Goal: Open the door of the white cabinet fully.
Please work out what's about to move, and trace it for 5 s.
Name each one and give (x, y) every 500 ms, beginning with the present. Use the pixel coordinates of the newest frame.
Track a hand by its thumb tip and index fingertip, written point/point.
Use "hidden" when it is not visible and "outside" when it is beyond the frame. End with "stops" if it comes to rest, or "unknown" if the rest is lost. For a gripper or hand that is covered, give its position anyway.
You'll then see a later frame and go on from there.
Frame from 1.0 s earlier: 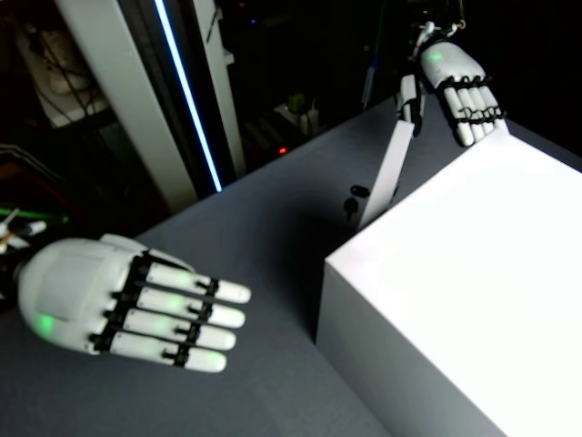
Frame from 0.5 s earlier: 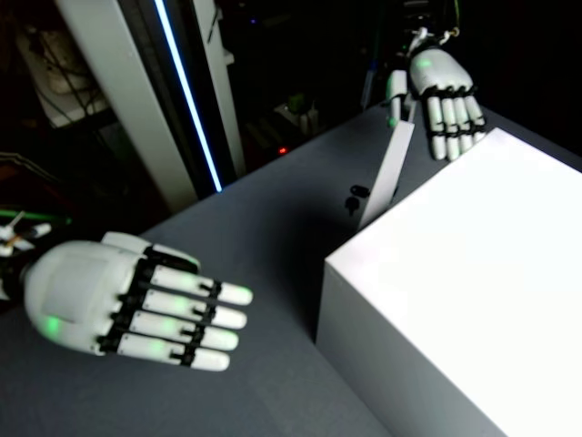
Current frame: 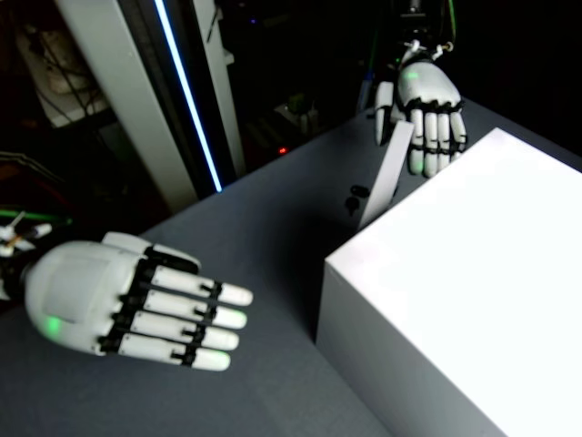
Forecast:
white cabinet door: (374, 213) (372, 213) (361, 212) (340, 213) (327, 214) (308, 220) (288, 229) (276, 235) stops
right robot hand: (380, 143)/(416, 173) (372, 149)/(405, 178) (359, 148)/(385, 181) (342, 148)/(358, 189) (330, 156)/(339, 198) (312, 168)/(317, 200) (305, 176)/(300, 209) (295, 181)/(283, 212) (293, 182)/(280, 213) (296, 179)/(285, 210) (319, 159)/(326, 190)

